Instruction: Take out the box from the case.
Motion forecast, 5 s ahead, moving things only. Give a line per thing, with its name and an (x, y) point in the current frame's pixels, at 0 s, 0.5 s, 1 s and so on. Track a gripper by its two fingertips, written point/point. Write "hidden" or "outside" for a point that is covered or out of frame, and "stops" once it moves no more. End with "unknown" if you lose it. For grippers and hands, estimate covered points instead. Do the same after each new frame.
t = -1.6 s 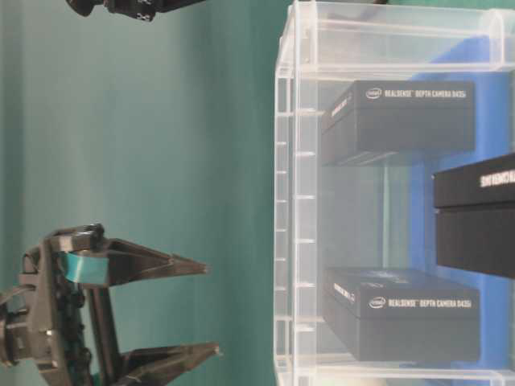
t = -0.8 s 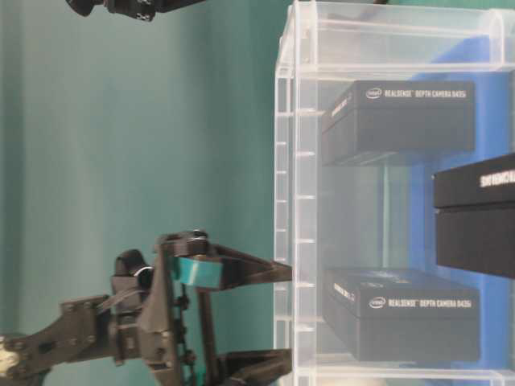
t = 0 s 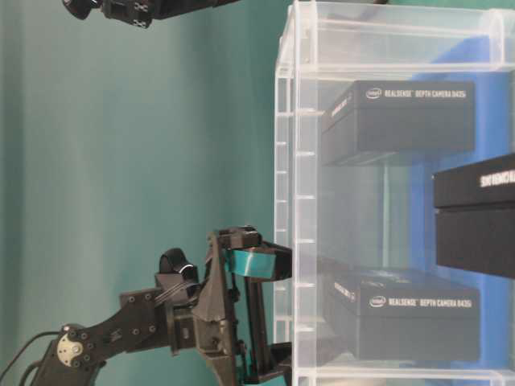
black RealSense camera box: (400, 313) (400, 314) (401, 316) (401, 316) (340, 325) (248, 331) (169, 335) (148, 335) (146, 335) stops
robot's left gripper: (347, 341)/(341, 260) (352, 344)/(346, 263) (353, 335)/(350, 281) (353, 338)/(350, 284) (302, 347)/(299, 291) (207, 353)/(201, 296) (132, 357)/(124, 299) (117, 356)/(107, 298) stops
robot's right gripper: (242, 3)/outside (241, 4)/outside (241, 5)/outside (242, 5)/outside (241, 6)/outside (238, 13)/outside (234, 16)/outside stops

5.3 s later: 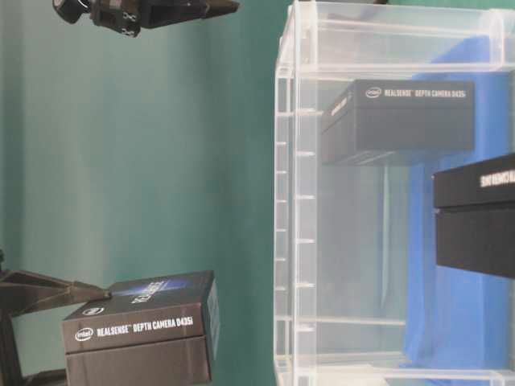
black RealSense camera box: (142, 334) (138, 368) (151, 382) (165, 384) (241, 384) (363, 384) (440, 384) (454, 383) (468, 382) (476, 381) (476, 381)
robot's left gripper: (112, 356)/(102, 296) outside/(91, 341) outside/(62, 384) outside outside outside outside outside outside outside outside

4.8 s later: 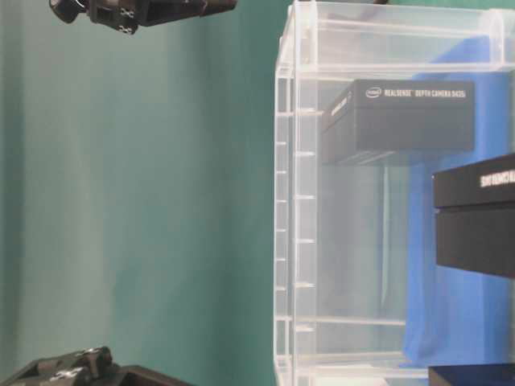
robot's right gripper: (229, 15)/outside (229, 15)/outside (229, 14)/outside (230, 13)/outside (230, 13)/outside (231, 9)/outside (232, 8)/outside (229, 11)/outside (233, 93)/(250, 11) (239, 174)/(257, 90) (240, 184)/(259, 100)

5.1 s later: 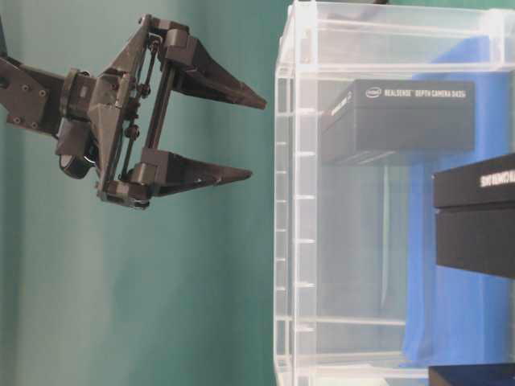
black RealSense camera box: (397, 123) (397, 123) (397, 123) (397, 123) (397, 123) (397, 123) (397, 123) (396, 123) (396, 122) (396, 122) (386, 120)
robot's right gripper: (240, 184)/(259, 99) (240, 182)/(258, 98) (240, 181)/(258, 98) (256, 180)/(270, 96) (284, 180)/(294, 96) (314, 181)/(320, 98) (347, 179)/(350, 97) (353, 179)/(356, 97) (352, 168)/(355, 108) (350, 167)/(354, 107) (343, 156)/(344, 95)

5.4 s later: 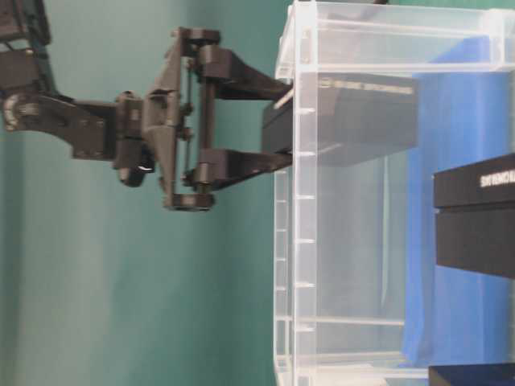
black RealSense camera box: (342, 119) (283, 117) (232, 115) (210, 110) (201, 109) (200, 106) (199, 100) (197, 94) (189, 73) (173, 32) (188, 3)
robot's right gripper: (291, 159)/(293, 98) (236, 159)/(238, 98) (182, 157)/(185, 95) (156, 150)/(158, 88) (156, 150)/(157, 88) (156, 150)/(157, 88) (156, 151)/(157, 88) (148, 155)/(150, 87) (130, 139)/(129, 55) (92, 89)/outside (79, 68)/outside

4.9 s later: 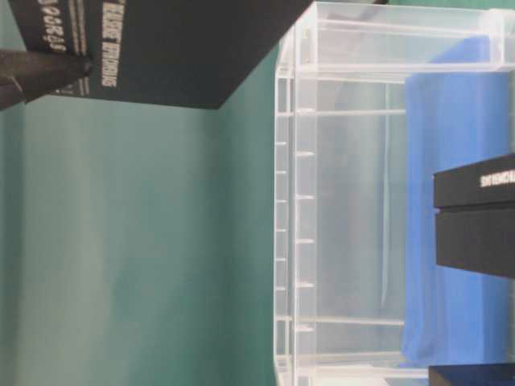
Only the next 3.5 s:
black RealSense camera box: (159, 4) (334, 0) (491, 4) (495, 10) (500, 16) (503, 20) stops
robot's right gripper: (79, 68)/outside (250, 61)/outside (457, 52)/outside (479, 58)/outside (486, 71)/outside (470, 79)/outside (244, 86)/outside (132, 90)/outside

